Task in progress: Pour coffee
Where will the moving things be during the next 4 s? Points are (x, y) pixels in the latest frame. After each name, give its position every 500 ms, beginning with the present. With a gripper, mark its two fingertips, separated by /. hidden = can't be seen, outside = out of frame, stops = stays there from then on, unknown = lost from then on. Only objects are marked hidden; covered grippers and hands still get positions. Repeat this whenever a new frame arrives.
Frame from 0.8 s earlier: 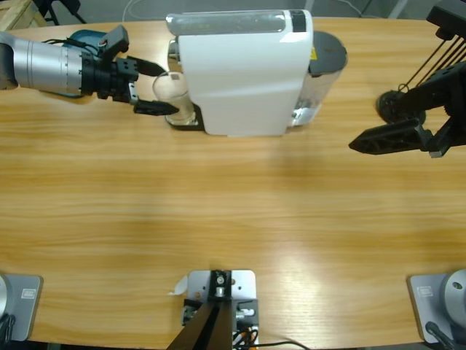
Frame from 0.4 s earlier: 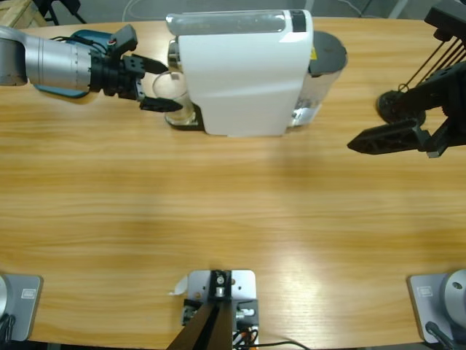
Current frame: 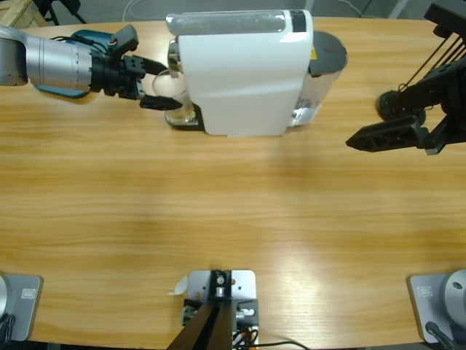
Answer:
clear glass cup: (173, 96) (173, 95) (111, 62) (53, 30) (64, 37) (70, 50) stops
robot's left gripper: (163, 80)/(166, 92) (164, 88)/(164, 88) (100, 60)/(100, 60) (40, 18)/(40, 18) (56, 35)/(56, 35) (59, 43)/(59, 43) (48, 40)/(80, 47) outside (14, 88)/(39, 113)
robot's right gripper: (367, 139)/(408, 100) (367, 138)/(408, 100) (392, 130)/(434, 90) (405, 141)/(445, 99) (397, 144)/(437, 103) (394, 146)/(435, 105) (396, 149)/(437, 108) (421, 167)/(460, 124) (421, 183)/(456, 140)

